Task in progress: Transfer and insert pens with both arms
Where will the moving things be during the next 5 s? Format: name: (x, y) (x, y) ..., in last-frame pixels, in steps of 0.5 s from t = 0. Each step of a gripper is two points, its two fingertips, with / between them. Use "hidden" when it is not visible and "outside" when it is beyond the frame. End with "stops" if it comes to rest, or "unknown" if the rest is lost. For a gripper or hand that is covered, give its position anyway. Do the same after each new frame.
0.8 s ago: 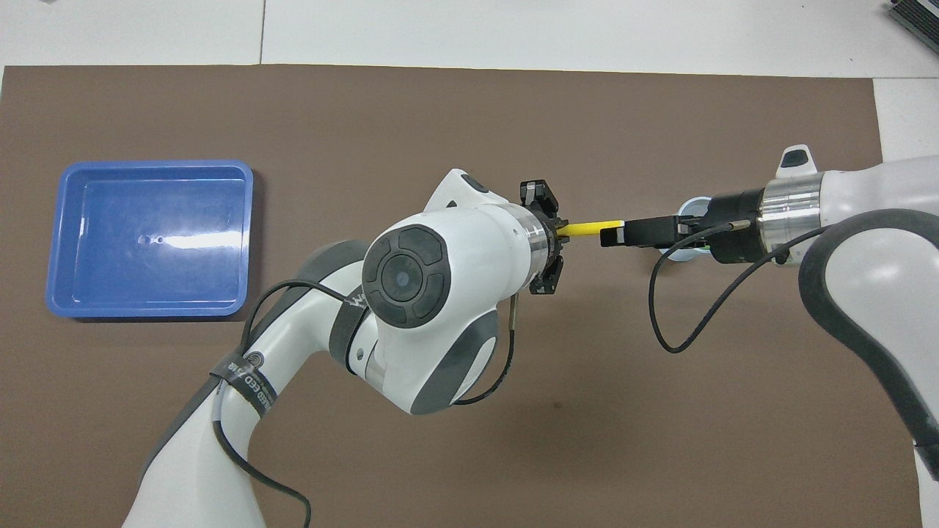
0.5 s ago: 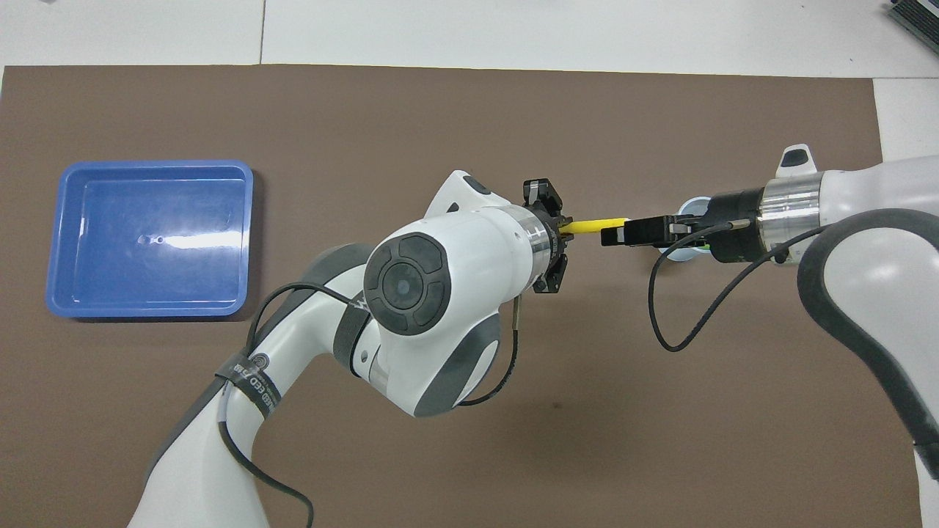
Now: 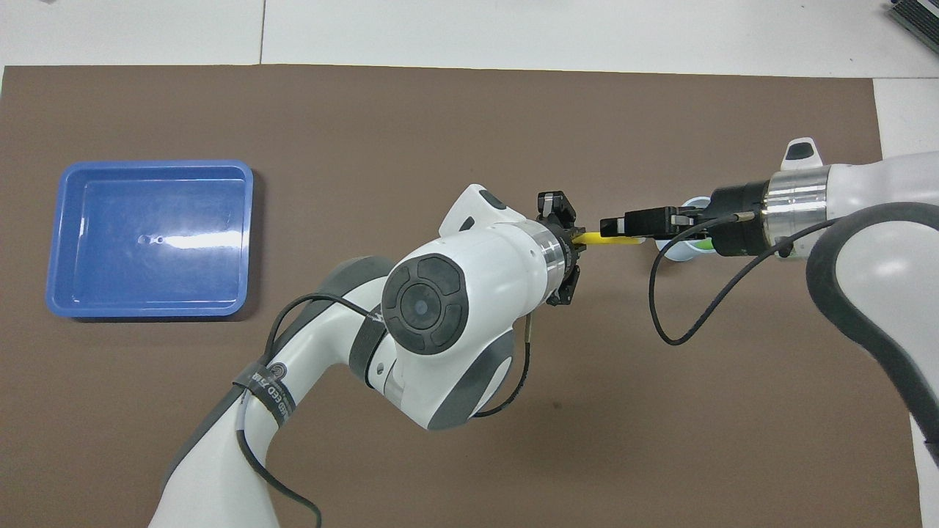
yellow pen: (606, 239) (606, 236) (605, 234) (605, 232) (609, 226) (644, 227) (674, 229) (703, 230) stops
robot's left gripper: (579, 229)/(580, 241) (580, 226)/(581, 238) (579, 226)/(580, 238) (580, 222)/(581, 234) (574, 213)/(577, 244) (498, 197)/(502, 231) (400, 167)/(400, 202) (319, 147)/(313, 182) (251, 181)/(233, 213) (200, 221)/(161, 248) (186, 246)/(114, 277)
robot's right gripper: (626, 230)/(603, 228) (617, 229)/(607, 228) (614, 228)/(607, 227) (615, 224)/(608, 223) (620, 219)/(613, 218) (660, 218)/(650, 220) (721, 214)/(710, 218) (738, 215)/(727, 219) (746, 210)/(707, 222) (794, 203)/(736, 220) (852, 225)/(786, 243)

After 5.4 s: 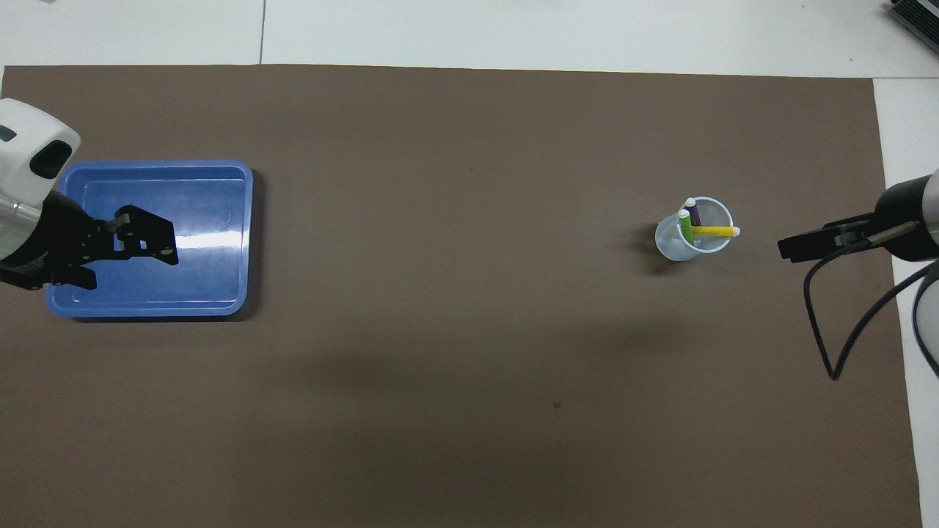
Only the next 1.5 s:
robot's left gripper: (170, 255)/(93, 279) (174, 259)/(98, 281) (178, 241)/(102, 255) (175, 239)/(98, 250)

